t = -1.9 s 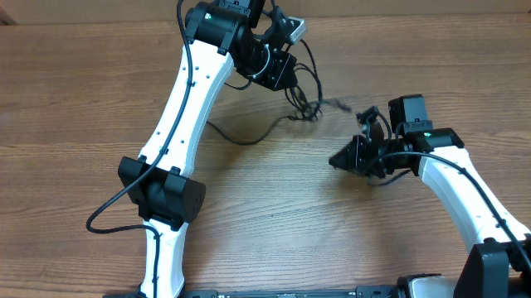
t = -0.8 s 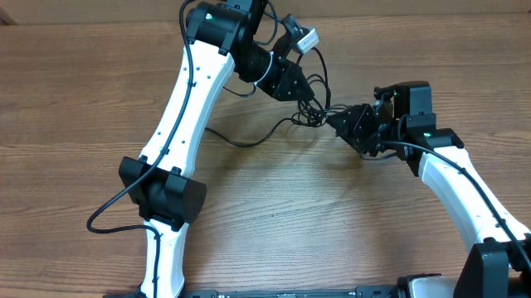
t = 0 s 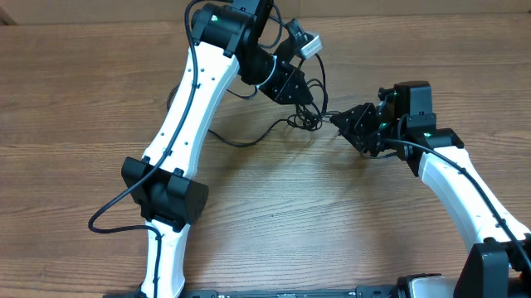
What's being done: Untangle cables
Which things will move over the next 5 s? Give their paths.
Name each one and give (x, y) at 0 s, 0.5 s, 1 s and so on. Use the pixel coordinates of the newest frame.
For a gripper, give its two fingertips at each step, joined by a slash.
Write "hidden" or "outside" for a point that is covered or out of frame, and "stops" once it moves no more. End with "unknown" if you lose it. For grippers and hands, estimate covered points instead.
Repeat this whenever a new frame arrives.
black cable with silver plug: (244, 118) (248, 118) (261, 130) (269, 140) (261, 137) (261, 138) (263, 137) (264, 134) (263, 131) (259, 133) (255, 136)
thick black USB cable: (311, 99) (315, 104) (322, 115) (314, 117) (282, 100) (291, 99) (303, 93) (312, 83) (314, 77) (315, 82) (315, 87)
thin black cable with white tags: (314, 120) (318, 122) (333, 140) (343, 152) (335, 140) (332, 132) (333, 128) (334, 121) (332, 112) (329, 111) (326, 110)
robot's left gripper: (311, 100)/(312, 100) (321, 107)/(321, 108) (310, 104)/(310, 104) (299, 101)/(299, 101) (242, 85)/(242, 85) (265, 90)/(265, 91) (298, 94)/(298, 94) (312, 86)/(312, 86) (313, 84)/(313, 84) (273, 98)/(283, 102) (263, 84)/(278, 90)
robot's right gripper: (334, 120)/(340, 128) (340, 121)/(341, 122) (343, 148)/(343, 148) (371, 169)/(371, 169) (402, 173)/(403, 173) (363, 132)/(380, 145) (342, 121)/(358, 131) (320, 113)/(333, 117) (336, 112)/(336, 112) (337, 129)/(342, 132) (338, 134)/(348, 140)

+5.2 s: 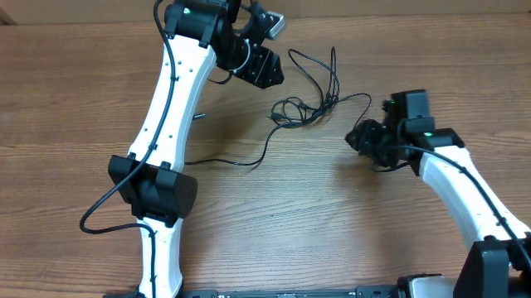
black cable with silver plug: (253, 137) (250, 137) (249, 137) (248, 137) (240, 139) (230, 140) (227, 142) (222, 139) (212, 138) (205, 139) (207, 145)
thick black USB cable: (315, 89) (315, 89) (315, 89) (314, 91) (308, 104) (307, 118) (304, 125) (293, 122) (280, 125) (272, 130) (281, 139)
thin black cable with white tags: (325, 110) (325, 110) (325, 110) (325, 111) (314, 120) (301, 134) (299, 143) (296, 144) (294, 152) (291, 159) (289, 167)
robot's left gripper: (268, 72)/(284, 79) (302, 96)/(316, 105) (307, 114)/(318, 121) (315, 120)/(315, 120) (302, 121)/(302, 121) (299, 111)/(299, 111) (300, 100)/(300, 100) (286, 71)/(286, 71) (257, 50)/(258, 50) (185, 36)/(189, 36) (184, 65)/(203, 64)
robot's right gripper: (351, 139)/(366, 148) (370, 145)/(393, 162) (370, 145)/(393, 162) (370, 145)/(392, 162) (352, 124)/(371, 137) (312, 117)/(329, 123) (313, 122)/(331, 130) (315, 122)/(331, 128) (314, 150)/(317, 150) (328, 166)/(328, 166) (333, 164)/(333, 164)

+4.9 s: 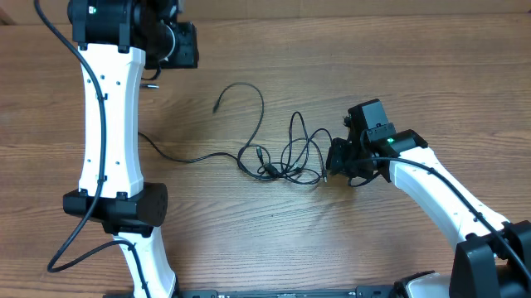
black cable with silver plug: (207, 145) (207, 145) (207, 145) (207, 145) (207, 145) (207, 145) (207, 145) (207, 145) (207, 145) (207, 145) (223, 137)
robot's left gripper: (179, 62)/(200, 60) (199, 69)/(216, 69) (212, 86)/(226, 86) (218, 135)/(233, 135) (216, 155)/(232, 154) (206, 170)/(220, 169) (191, 162)/(221, 162) (218, 123)/(250, 121) (240, 158)/(263, 155) (237, 174)/(258, 169) (250, 150)/(250, 150)
robot's right gripper: (330, 164)/(330, 164) (379, 167)/(380, 167) (351, 155)/(366, 161) (342, 156)/(367, 165) (342, 157)/(367, 166) (342, 156)/(367, 165) (342, 156)/(367, 165) (342, 156)/(367, 165) (342, 156)/(367, 165) (342, 156)/(367, 165) (335, 150)/(360, 160)

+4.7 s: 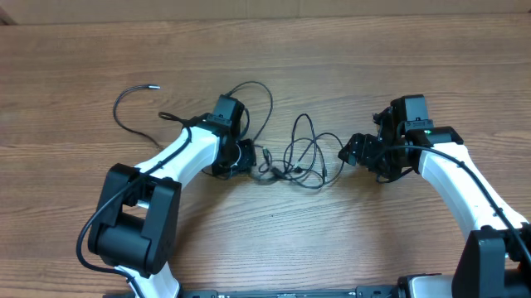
black cable with silver plug: (207, 145) (233, 132) (254, 121) (261, 113) (268, 108) (274, 110) (210, 108) (222, 123) (228, 120) (240, 134) (268, 148)
thick black USB cable: (288, 141) (290, 132) (293, 124) (296, 113) (299, 103) (301, 95) (237, 94) (250, 100) (256, 102) (270, 112) (296, 129)
thin black cable with white tags: (290, 167) (287, 156) (285, 145) (290, 136) (297, 130) (309, 128) (234, 106) (253, 120) (253, 125) (277, 138) (305, 155)
robot's left gripper: (245, 170)/(250, 169) (256, 121)/(256, 121) (280, 90)/(280, 90) (300, 82)/(301, 82) (311, 76)/(311, 76) (276, 61)/(277, 61) (216, 38)/(217, 38) (243, 42)/(243, 42) (245, 44)/(246, 44) (237, 42)/(240, 43) (218, 51)/(222, 51)
robot's right gripper: (342, 156)/(368, 165) (325, 143)/(348, 151) (294, 142)/(317, 143) (290, 133)/(309, 137) (291, 132)/(304, 138) (339, 153)/(357, 161) (323, 131)/(352, 143) (277, 144)/(294, 142) (274, 128)/(284, 131) (291, 162)/(291, 162) (333, 162)/(333, 162)

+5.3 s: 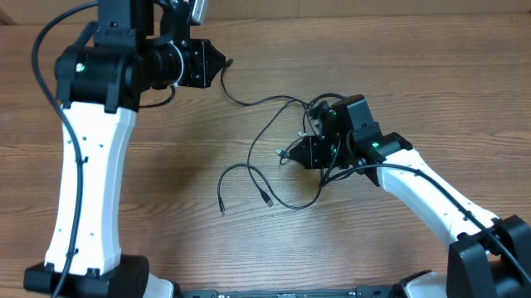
black cable with silver plug: (270, 147) (270, 147) (270, 147) (270, 147) (270, 147) (270, 147) (290, 129) (271, 48) (189, 65) (134, 68) (91, 82)
thick black USB cable: (303, 130) (307, 132) (309, 132) (309, 132) (309, 132) (309, 132) (307, 129) (303, 117) (301, 121) stops
thin black cable with white tags: (305, 155) (305, 164) (305, 164) (305, 164) (305, 164) (305, 164) (303, 158) (292, 157) stops
robot's left gripper: (219, 62)/(224, 62) (230, 69)/(248, 71) (288, 93)/(304, 99) (333, 121)/(347, 131) (329, 130)/(339, 138) (333, 137)/(335, 138) (328, 87)/(328, 88) outside outside outside outside
robot's right gripper: (290, 155)/(292, 155) (310, 152)/(329, 154) (377, 140)/(397, 157) (386, 144)/(408, 165) stops

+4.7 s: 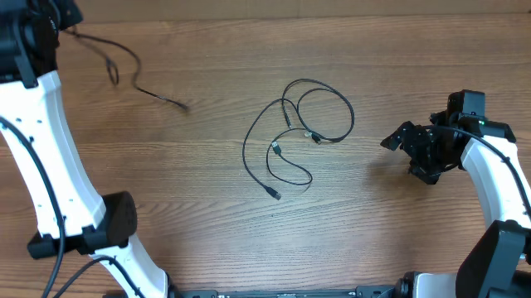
black cable with silver plug: (116, 65) (78, 91) (46, 117) (48, 134) (50, 152) stops
robot's left gripper: (36, 9)/(36, 9) outside outside outside (1, 65)/(16, 40) (119, 30)/(146, 15) (232, 59)/(265, 62) (274, 97)/(303, 104) (293, 124)/(313, 120) (295, 128)/(315, 119) (303, 138)/(320, 131)

